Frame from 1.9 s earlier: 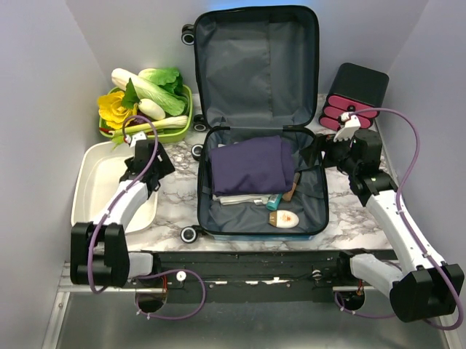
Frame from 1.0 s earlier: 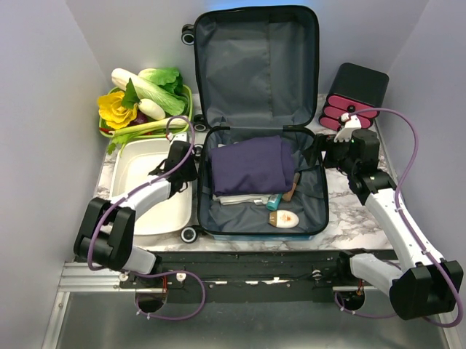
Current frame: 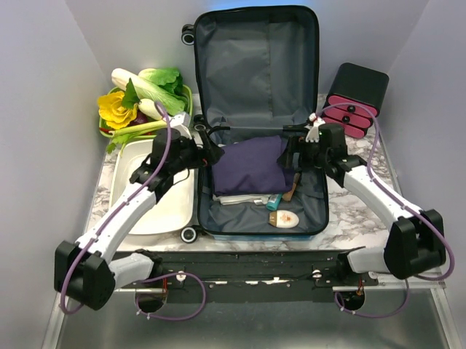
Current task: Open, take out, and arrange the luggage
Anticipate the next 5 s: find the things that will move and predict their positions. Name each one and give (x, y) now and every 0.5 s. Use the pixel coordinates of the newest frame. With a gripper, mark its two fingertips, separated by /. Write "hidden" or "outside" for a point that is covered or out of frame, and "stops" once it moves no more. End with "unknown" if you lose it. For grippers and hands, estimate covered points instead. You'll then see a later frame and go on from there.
folded purple garment: (252, 167) (252, 167) (248, 167) (260, 162) (266, 163) (268, 164) (271, 164) stops
robot's left gripper: (203, 154)/(223, 150) (212, 163)/(231, 160) (213, 163)/(232, 160) (213, 164)/(232, 162) (225, 169)/(244, 167) (238, 171)/(251, 171) (241, 167)/(258, 168) (242, 169)/(256, 170) (243, 165)/(262, 167) (238, 170)/(260, 174) (239, 174)/(261, 177)
robot's right gripper: (278, 160)/(297, 160) (264, 166)/(282, 166) (262, 166)/(265, 166) (280, 160)/(283, 160) (288, 162)/(291, 162) (288, 163)/(291, 163) stops

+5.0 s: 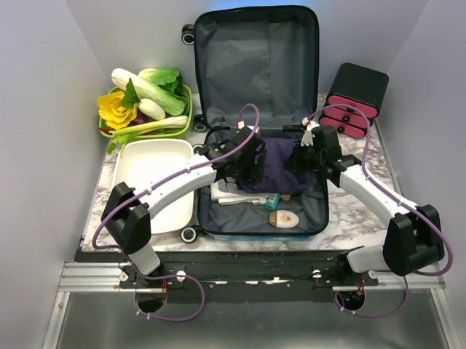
folded purple garment: (274, 166) (272, 165) (251, 150) (183, 161) (160, 184) (160, 190) stops
robot's left gripper: (239, 174)/(261, 177) (248, 172)/(248, 172) (225, 153)/(227, 153) (159, 172)/(161, 171) (153, 209)/(154, 207) (159, 215)/(160, 213) (139, 206)/(152, 184) (159, 179)/(179, 163) (152, 186)/(169, 170) (151, 182)/(168, 166) (145, 178)/(162, 161)
robot's right gripper: (286, 165)/(289, 165) (285, 164)/(288, 163) (261, 152)/(263, 151) (188, 159)/(191, 158) (167, 176)/(169, 174) (155, 170)/(161, 160) (154, 163)/(166, 146) (218, 157)/(238, 144) (242, 191)/(250, 168) (238, 193)/(241, 169) (237, 180)/(239, 170)

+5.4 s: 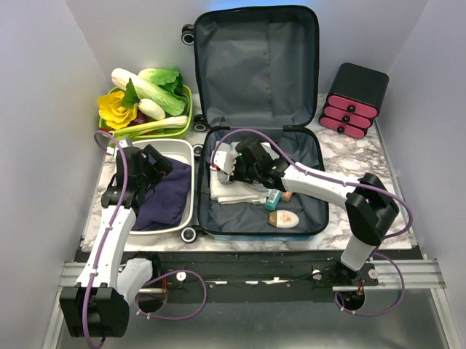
gray garment: (246, 165) (244, 161) (244, 165) (245, 167) (245, 168) (242, 173) (235, 172) (213, 174) (180, 181) (163, 175) (164, 154)
robot's left gripper: (154, 178)/(171, 163) (176, 165)/(192, 154) (212, 174)/(224, 158) (222, 175)/(233, 157) (225, 175)/(238, 157) (230, 170)/(234, 164) (230, 164)/(231, 163) (209, 161)/(210, 161) (162, 176)/(164, 176) (142, 158)/(143, 157) (140, 134)/(141, 132)
robot's right gripper: (237, 171)/(237, 171) (239, 159)/(239, 159) (239, 168)/(239, 168) (238, 173)/(238, 173) (239, 167)/(239, 167) (238, 174)/(238, 174) (235, 187)/(241, 173) (249, 180)/(266, 158) (260, 175)/(280, 156) (262, 174)/(283, 156) (265, 171)/(287, 154)

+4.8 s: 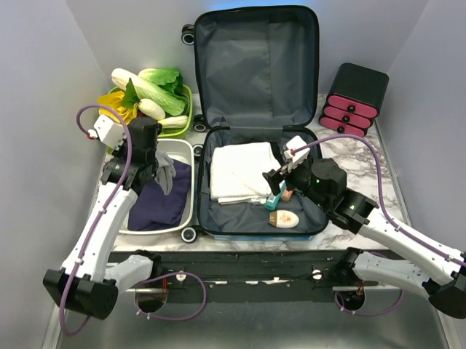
gray garment: (157, 169) (165, 163) (167, 178) (166, 186) stops
folded white towel: (244, 173) (244, 173) (244, 173) (244, 173) (244, 173) (244, 173) (244, 173) (242, 173) (240, 172) (243, 166) (248, 157)
robot's left gripper: (140, 144)/(141, 142) (141, 139)/(142, 137) (154, 183)/(154, 181) (159, 214)/(167, 190) (157, 194)/(170, 173) (164, 202)/(181, 186) (169, 194)/(185, 180) (162, 183)/(180, 168) (162, 181)/(181, 166) (185, 166)/(203, 158) (210, 153)/(227, 155)
robot's right gripper: (264, 172)/(285, 155) (266, 171)/(288, 154) (262, 174)/(283, 156) (260, 176)/(281, 158) (259, 176)/(280, 159) (254, 175)/(275, 164) (253, 166)/(274, 162) (251, 167)/(270, 162) (254, 166)/(254, 166) (256, 157)/(256, 157) (261, 150)/(261, 150)

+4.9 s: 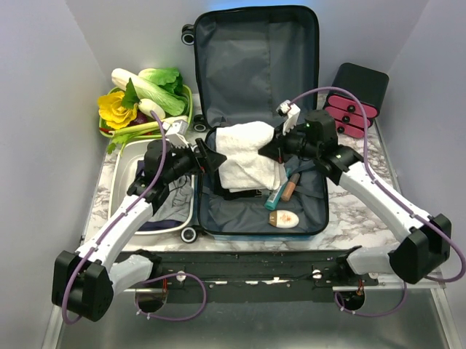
folded white towel: (249, 156) (244, 158) (215, 159) (187, 164) (163, 189) (158, 188) (156, 186) (156, 186) stops
robot's left gripper: (208, 156)/(225, 156) (207, 148)/(224, 156) (209, 148)/(211, 149) (158, 155)/(161, 154) (127, 184)/(130, 182) (126, 184)/(131, 180) (117, 177)/(137, 162) (126, 183)/(143, 164) (136, 192)/(150, 173) (135, 181)/(150, 163) (126, 152)/(144, 135)
robot's right gripper: (261, 150)/(261, 150) (262, 151)/(262, 151) (251, 151)/(251, 151) (196, 160)/(196, 160) (169, 183)/(169, 183) (168, 180)/(168, 180) (168, 168)/(186, 163) (169, 167)/(184, 154) (159, 177)/(173, 167) (164, 173)/(177, 161) (205, 134)/(223, 121)

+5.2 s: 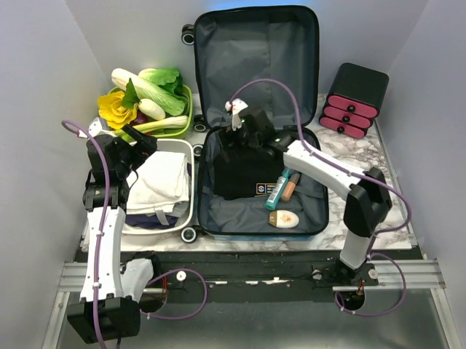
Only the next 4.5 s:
black garment with logo: (248, 170) (247, 170) (250, 169) (255, 167) (258, 165) (258, 166) (248, 166) (231, 165) (221, 167) (219, 168)
robot's left gripper: (136, 153)/(154, 138) (141, 154)/(159, 140) (141, 154)/(159, 140) (183, 150)/(202, 145) (227, 162)/(245, 161) (231, 166)/(249, 165) (244, 167)/(244, 167) (226, 160)/(226, 160) (206, 173)/(206, 173) (203, 172)/(203, 172)
robot's right gripper: (220, 153)/(240, 141) (217, 174)/(234, 165) (229, 165)/(229, 165) (242, 155)/(242, 155) (240, 159)/(240, 159) (241, 157)/(241, 157) (242, 147)/(258, 149) (269, 143)/(293, 141) (238, 161)/(255, 155) (227, 171)/(242, 168)

